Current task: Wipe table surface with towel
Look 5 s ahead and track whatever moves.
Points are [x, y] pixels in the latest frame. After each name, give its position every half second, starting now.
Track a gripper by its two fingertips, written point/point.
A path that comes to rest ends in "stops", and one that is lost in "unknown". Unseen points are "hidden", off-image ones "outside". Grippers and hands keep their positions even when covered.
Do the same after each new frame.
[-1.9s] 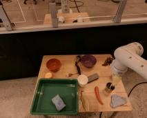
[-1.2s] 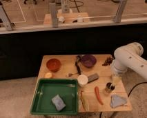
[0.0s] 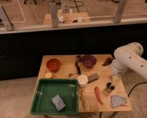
robot's right gripper: [114, 85]/[109, 68] [115, 85]/[111, 69] [118, 87]/[114, 71] [124, 92]/[120, 75] [127, 98]/[122, 80] [126, 105]/[121, 87] [122, 106]/[117, 89] [122, 109]/[117, 91] [120, 107]/[116, 93] [118, 106]/[115, 94] [118, 104]/[116, 96]

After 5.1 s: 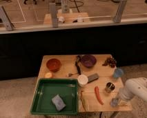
grey-blue towel: [116, 101] [115, 97] [112, 96] [110, 94] [113, 100] [119, 106] [118, 99] [113, 94] [109, 97] [115, 103] [117, 103]
metal cup: [110, 88] [110, 88] [109, 87] [107, 87] stops
robot's right gripper: [117, 103]/[115, 96] [117, 99]/[116, 95] [116, 96]/[116, 93] [112, 95]/[111, 93] [115, 101]/[114, 99] [122, 108]/[121, 105] [121, 101]/[121, 98] [116, 95]/[115, 92] [111, 98]/[110, 96] [117, 107]/[116, 104] [121, 105]/[120, 102]

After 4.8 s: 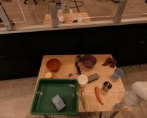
grey-blue towel: [118, 106] [115, 98] [111, 96] [112, 100] [117, 107] [120, 103] [116, 98] [111, 94] [109, 97] [112, 102] [116, 102]
robot's right gripper: [121, 107]/[120, 104] [118, 99]/[118, 97] [114, 96]/[113, 94] [113, 101]/[112, 98] [119, 109]/[119, 106] [123, 105]/[122, 102] [119, 98]/[118, 96] [114, 95]/[113, 92] [110, 97]/[110, 94] [114, 105]/[113, 102] [119, 103]/[118, 100]

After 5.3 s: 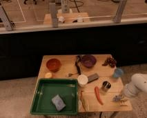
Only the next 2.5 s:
grey-blue towel: [118, 98] [114, 93] [110, 95] [112, 97] [115, 100] [118, 103]
robot's right gripper: [120, 99]/[119, 97] [116, 94]/[115, 92] [112, 94]/[111, 92] [113, 100]/[112, 97] [116, 104]/[115, 101] [120, 104]/[119, 101]

